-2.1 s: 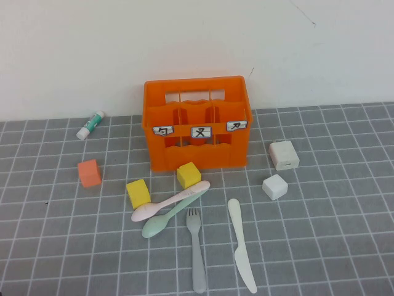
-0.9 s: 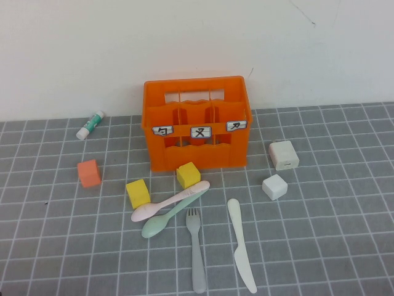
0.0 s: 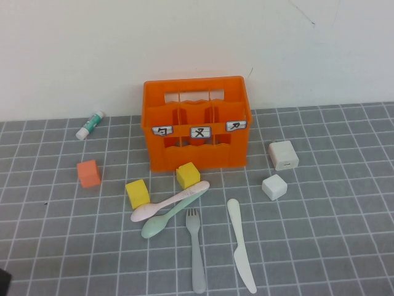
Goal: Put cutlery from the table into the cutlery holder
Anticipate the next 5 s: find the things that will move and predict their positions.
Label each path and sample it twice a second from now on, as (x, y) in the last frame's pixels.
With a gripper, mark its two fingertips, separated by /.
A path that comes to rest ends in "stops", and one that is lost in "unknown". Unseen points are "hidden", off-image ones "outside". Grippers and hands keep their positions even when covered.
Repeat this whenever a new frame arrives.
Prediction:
pink spoon: (169, 202) (169, 202) (169, 202) (169, 202) (169, 202) (169, 202) (169, 202) (169, 202) (169, 203) (168, 205) (174, 219)
robot's left gripper: outside outside (24, 211)/(24, 211) (121, 209)/(121, 209) (173, 233)/(192, 253) (171, 224)/(195, 233) (160, 189)/(180, 205) (156, 188)/(175, 202) (159, 193)/(178, 205) (165, 205)/(169, 208) (166, 220)/(169, 222)

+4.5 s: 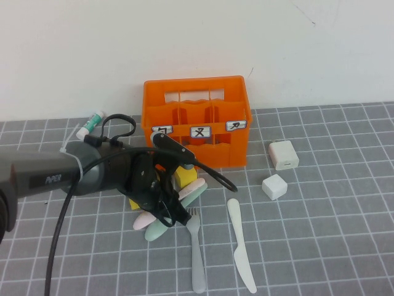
pink spoon: (168, 205) (174, 219) (180, 233) (184, 242) (184, 242) (183, 241) (179, 240) (160, 190) (141, 127) (145, 84) (143, 61)
green spoon: (174, 213) (177, 216) (180, 218) stops
grey fork: (196, 250) (200, 252) (204, 254) (206, 255) (206, 255) (207, 255) (210, 255) stops
robot's left gripper: (165, 205)/(169, 208) (166, 220)/(169, 222) (170, 205)/(171, 205) (163, 195)/(164, 195) (186, 234)/(204, 242) (186, 229)/(202, 238) (192, 232)/(198, 235) (169, 177)/(176, 179) (140, 106)/(147, 107) (143, 76)/(151, 76) (149, 50)/(157, 51)

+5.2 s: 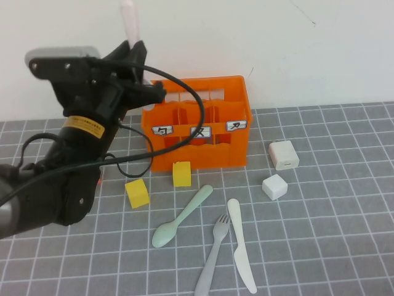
pink spoon: (139, 55) (154, 73) (163, 91) (166, 109) (169, 128) (170, 135) stops
green spoon: (181, 218) (181, 218) (181, 218) (181, 218) (181, 218) (181, 218) (181, 218) (181, 218) (181, 226) (178, 216) (173, 190)
robot's left gripper: (135, 49)/(143, 48) (155, 61)/(161, 61) (159, 77)/(177, 79) (153, 77)/(170, 79) (162, 203)/(164, 205) (174, 209)/(191, 224) (190, 194)/(208, 207) (194, 198)/(211, 209) (199, 207)/(206, 211) (201, 217)/(208, 221) (201, 195)/(208, 199)

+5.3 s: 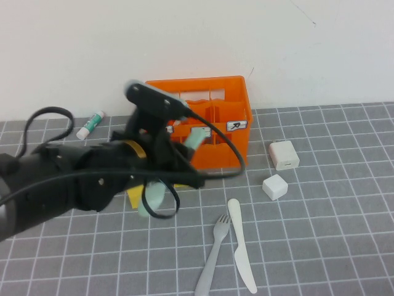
green spoon: (171, 175) (146, 116) (141, 92) (155, 67) hidden hidden hidden hidden hidden hidden hidden
robot's left gripper: (184, 151)/(192, 154) (151, 87)/(160, 88) (139, 68)/(148, 68) (157, 47)/(164, 46) (166, 60)/(166, 60) (168, 59)/(168, 59) (158, 45)/(158, 45) (94, 126)/(94, 126) (43, 189)/(43, 190) outside outside

